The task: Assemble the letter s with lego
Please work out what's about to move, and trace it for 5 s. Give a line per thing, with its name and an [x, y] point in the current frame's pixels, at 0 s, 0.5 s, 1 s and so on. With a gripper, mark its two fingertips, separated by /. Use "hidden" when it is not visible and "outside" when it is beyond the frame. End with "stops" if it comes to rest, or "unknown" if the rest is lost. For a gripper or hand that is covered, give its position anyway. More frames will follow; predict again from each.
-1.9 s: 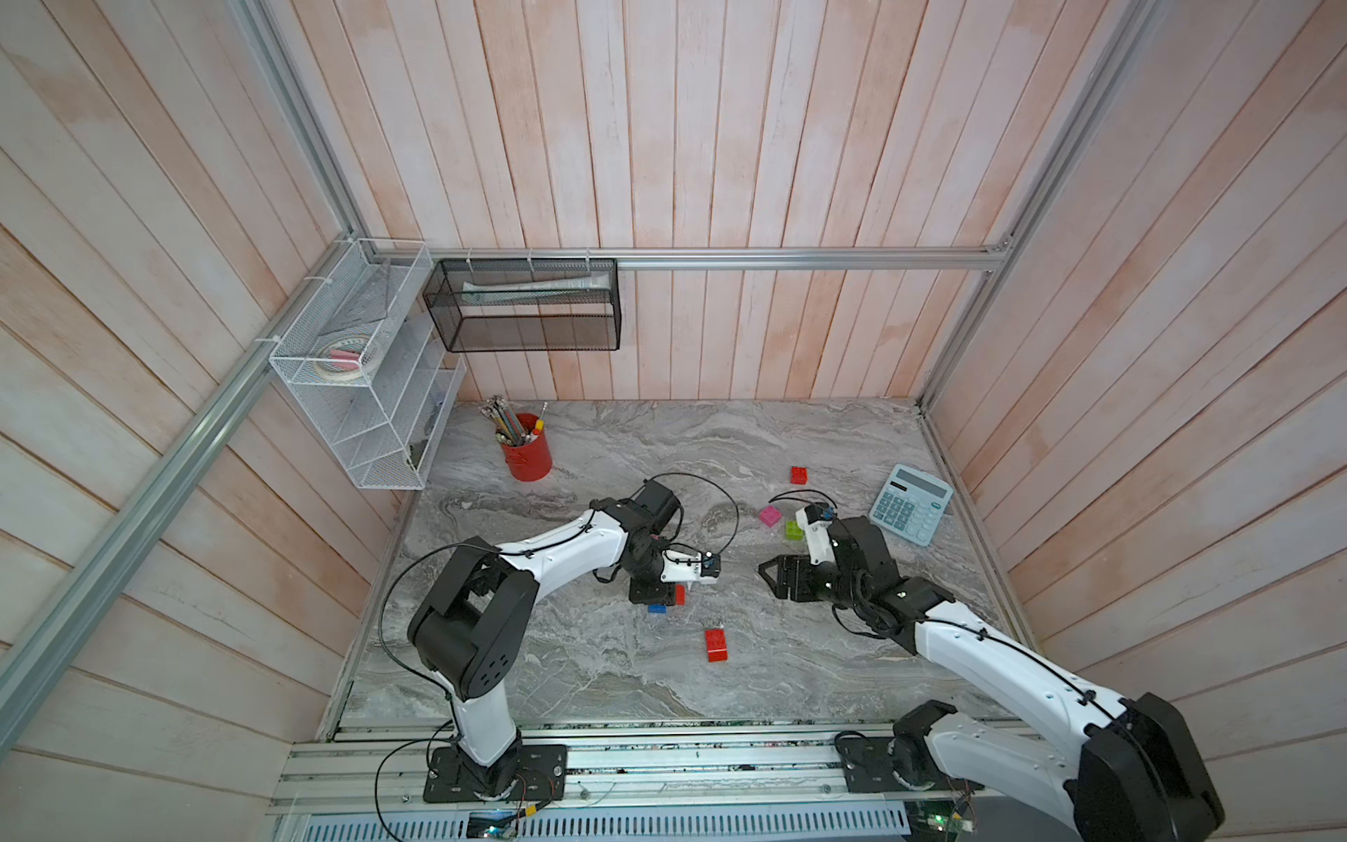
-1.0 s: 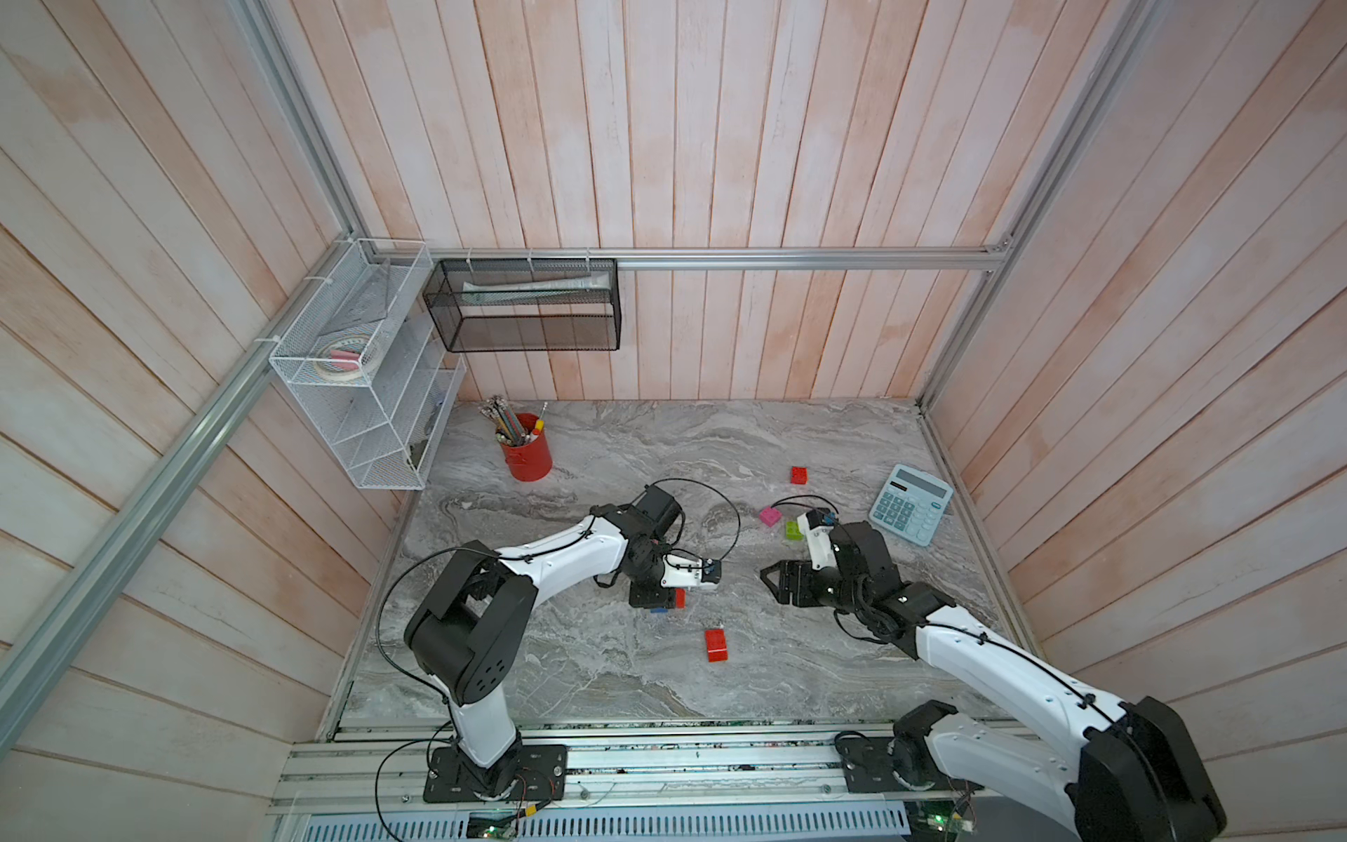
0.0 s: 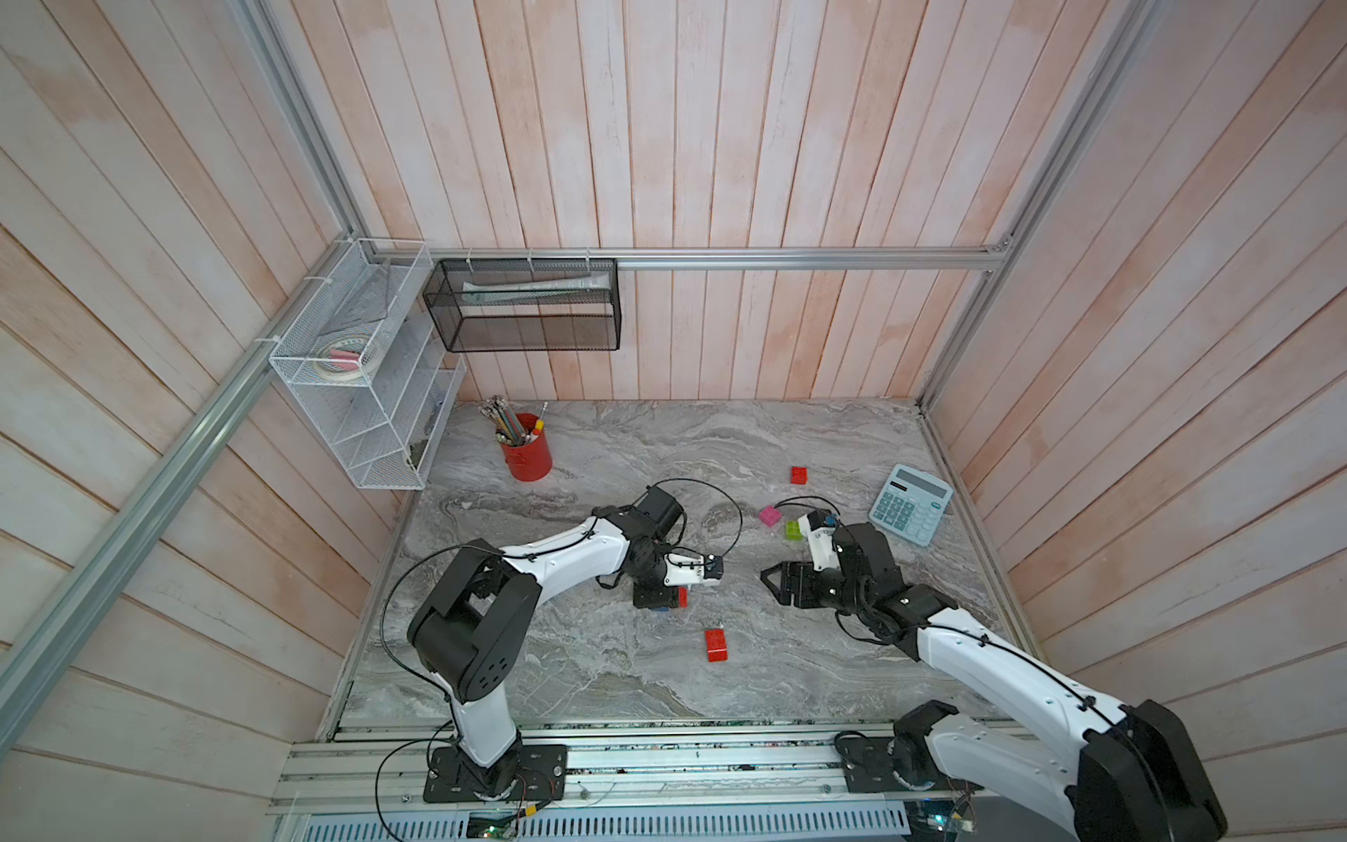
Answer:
multicolored lego assembly: [669, 598] [669, 598] [669, 598] [669, 598] [669, 598] [660, 580] [651, 553] [648, 542] stops
robot's left gripper: [674, 590]/[674, 606] [673, 584]/[675, 608] [666, 583]/[667, 610] [661, 589]/[662, 611] [661, 590]/[662, 607] [654, 573]/[655, 590] [637, 543]/[639, 559] [632, 527]/[635, 543] stops
robot's right gripper: [763, 574]/[795, 574] [763, 574]/[794, 573] [763, 573]/[794, 572] [762, 573]/[793, 572] [762, 573]/[792, 573] [742, 559]/[767, 562] [707, 553]/[726, 563] [676, 544]/[690, 558] [661, 536]/[674, 551] stops

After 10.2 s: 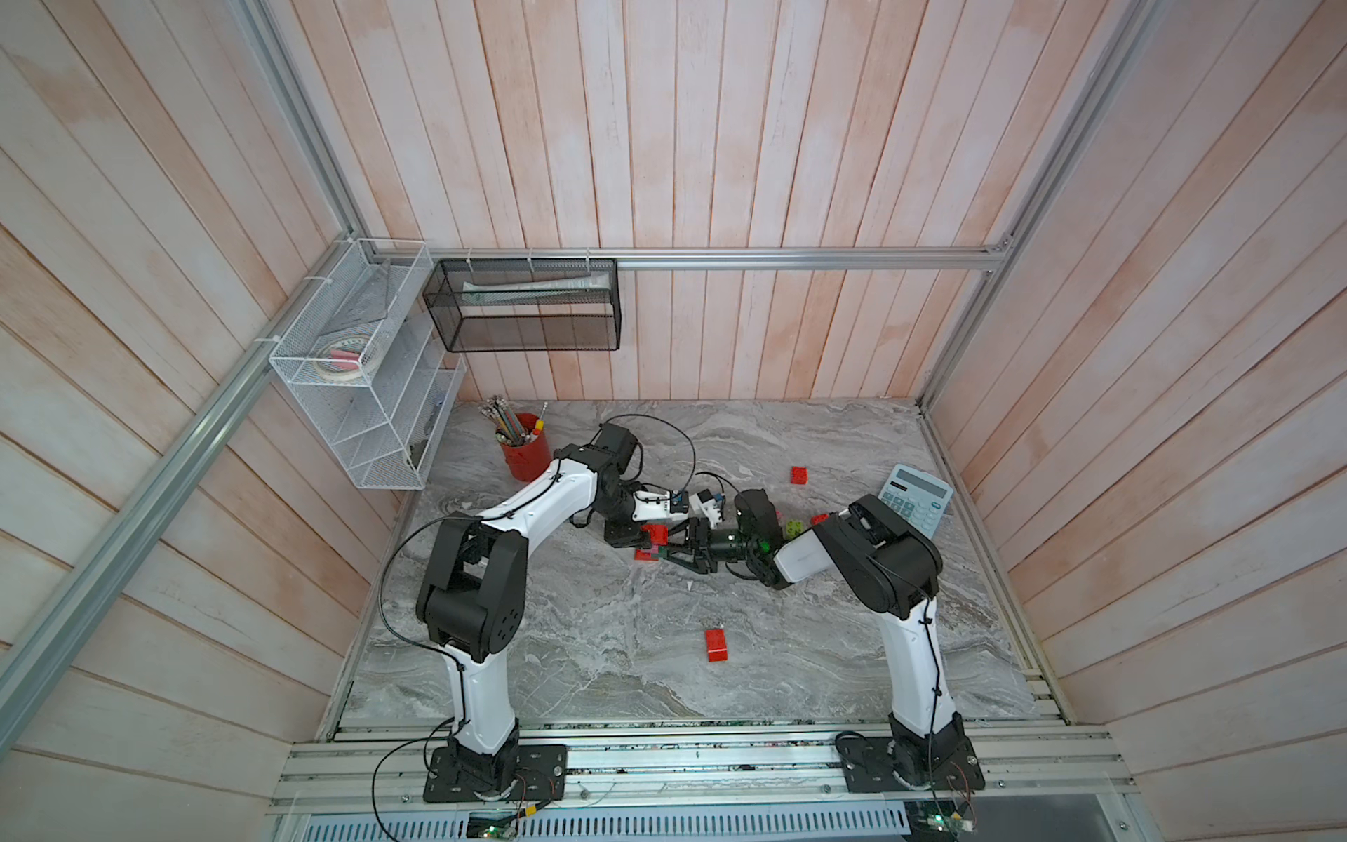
multicolored lego assembly: [648, 541] [648, 541] [648, 541] [648, 541] [648, 541] [648, 541] [648, 541] [648, 540] [644, 535] [634, 530] [620, 528]
robot's left gripper: [648, 520]/[648, 547] [650, 520]/[650, 547] [646, 509]/[648, 548] [636, 482]/[648, 527] [616, 491]/[636, 536] [608, 497]/[630, 541] [606, 504]/[627, 547] [604, 503]/[626, 546] [603, 501]/[624, 544] [595, 489]/[620, 531] [584, 485]/[611, 524]
robot's right gripper: [655, 542]/[663, 556] [657, 541]/[664, 557] [670, 543]/[681, 553] [673, 546]/[688, 531] [672, 559]/[682, 531] [655, 558]/[663, 530] [652, 559]/[658, 537] [653, 557]/[657, 542] [652, 554]/[656, 542] [638, 546]/[641, 541] [623, 541]/[627, 544]

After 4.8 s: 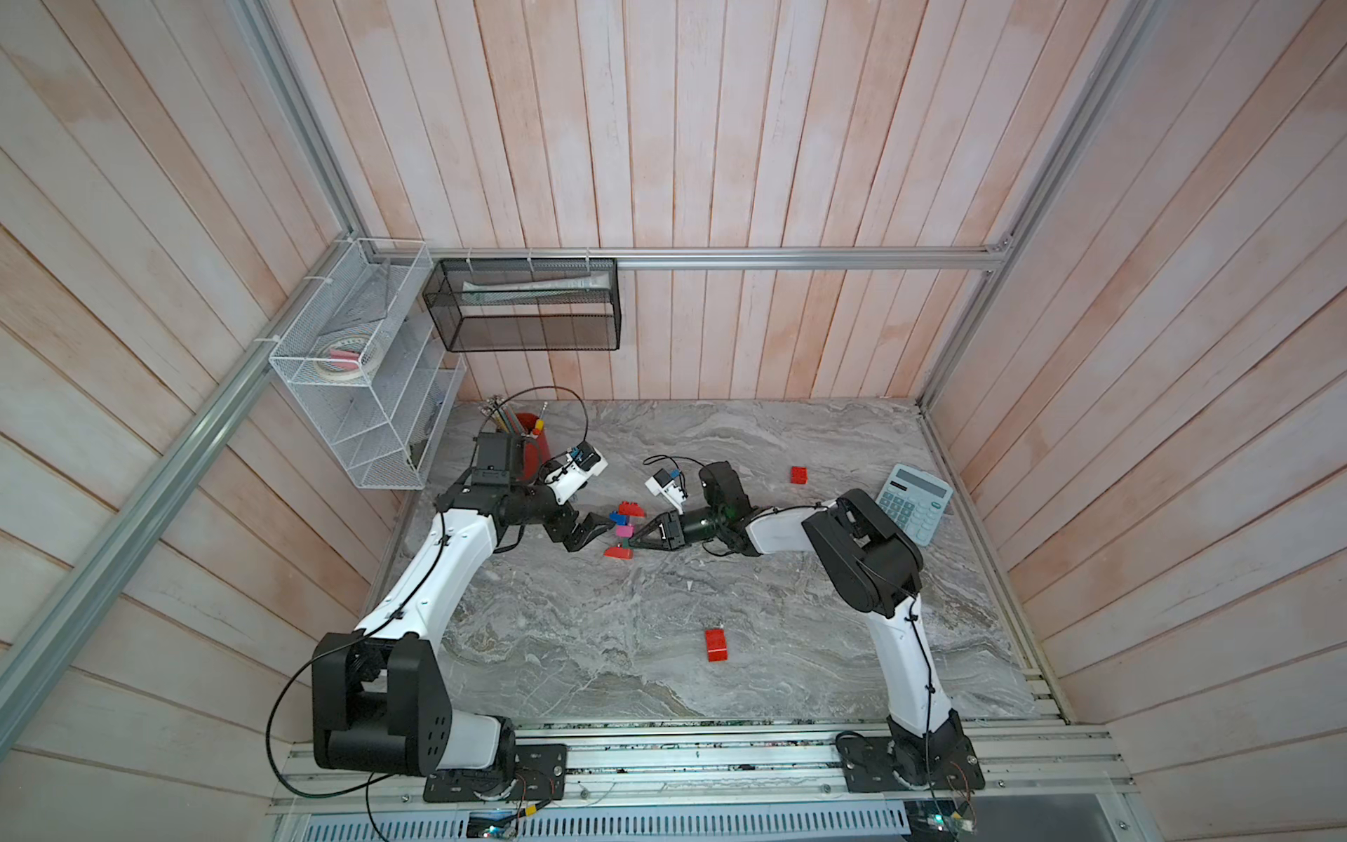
robot's left gripper: [586, 485]/[613, 525] [583, 485]/[610, 523] [582, 484]/[610, 522] [584, 483]/[611, 521] [584, 483]/[611, 521] [582, 487]/[612, 523] [573, 475]/[609, 505] [601, 487]/[639, 512] [606, 530]/[647, 545] [598, 557]/[640, 565] [598, 562]/[639, 568]
robot's right gripper: [629, 544]/[632, 544] [617, 533]/[621, 538] [615, 533]/[619, 539] [612, 527]/[620, 536] [607, 525]/[622, 531] [607, 526]/[627, 529] [640, 514]/[664, 515] [688, 535]/[720, 537] [689, 605]/[728, 610] [704, 645]/[736, 648] [709, 641]/[728, 642]

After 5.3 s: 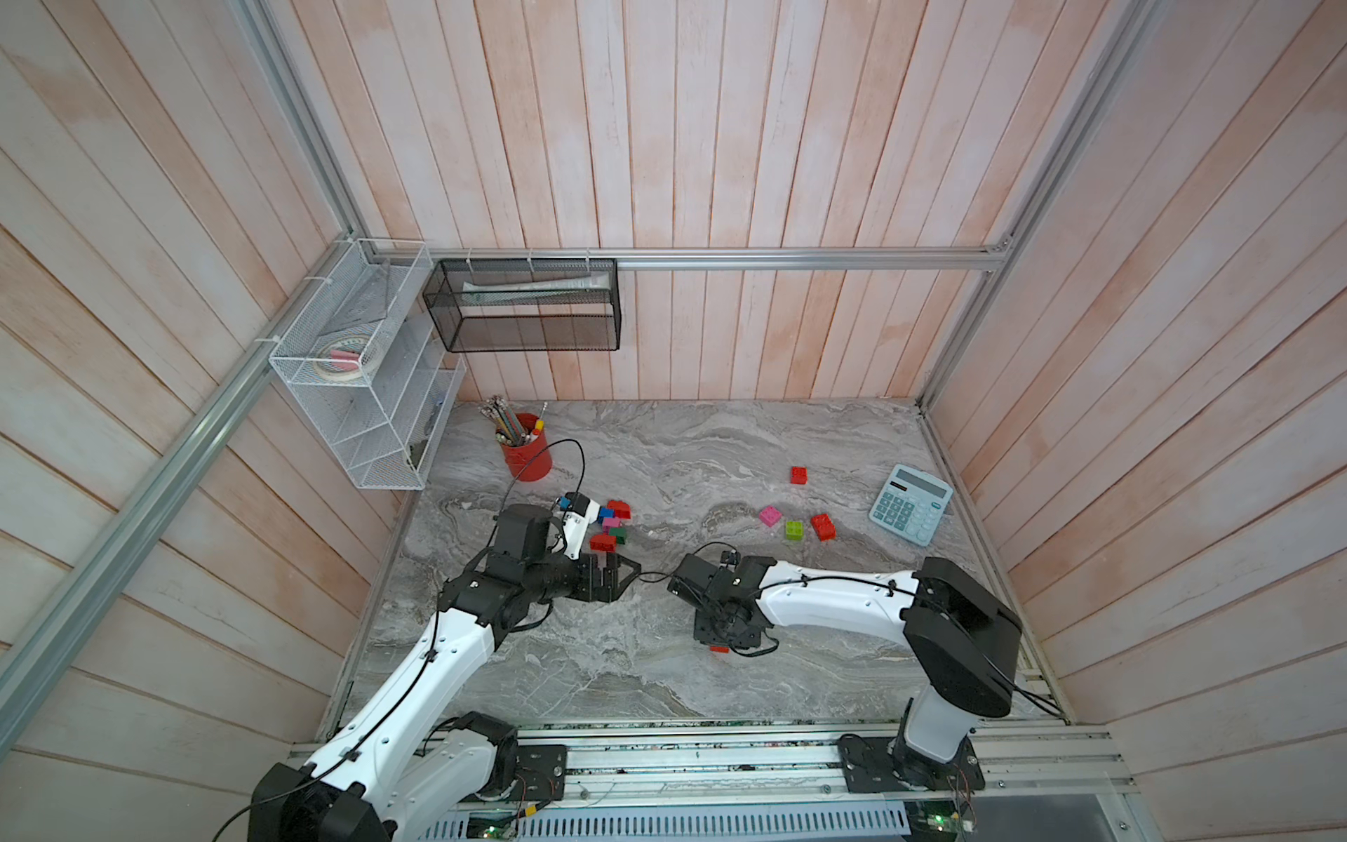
red lego brick: [720, 638] [707, 596] [695, 554] [690, 554] [688, 549] stops
robot's right gripper: [712, 631]/[730, 633] [709, 557]/[723, 568] [693, 545]/[704, 558] [685, 542]/[700, 560] [672, 542]/[688, 561] [662, 539]/[679, 558] [653, 523]/[670, 543] [685, 522]/[711, 547] [652, 534]/[680, 555] stops

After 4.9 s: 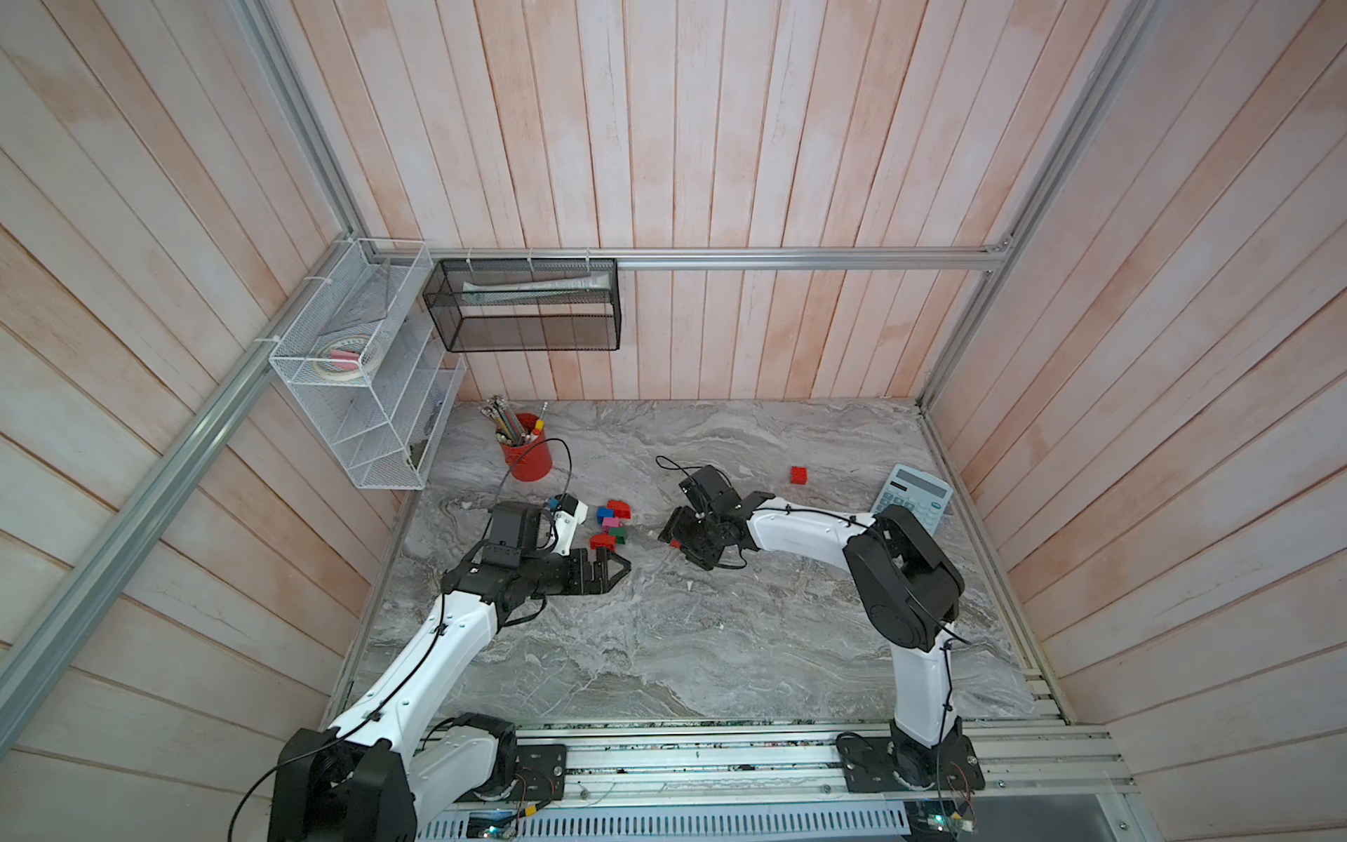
pink lego brick: hidden hidden hidden hidden [768, 516] [768, 516] [768, 516] [763, 516] [726, 518] [697, 523] [688, 528]
robot's left gripper: [589, 569]/[629, 567] [590, 570]/[629, 568] [592, 570]/[630, 568] [606, 563]/[642, 560] [616, 553]/[651, 551] [616, 554]/[651, 554] [615, 560]/[650, 561] [610, 558]/[646, 560] [596, 554]/[632, 554] stops
robot's right gripper: [660, 537]/[686, 556] [665, 532]/[690, 551] [678, 521]/[708, 536] [759, 513]/[792, 525] [752, 502]/[778, 517] [756, 505]/[776, 518] [763, 508]/[778, 517] [760, 511]/[775, 517] [711, 520]/[727, 523] [691, 524]/[707, 526] [690, 530]/[706, 531]

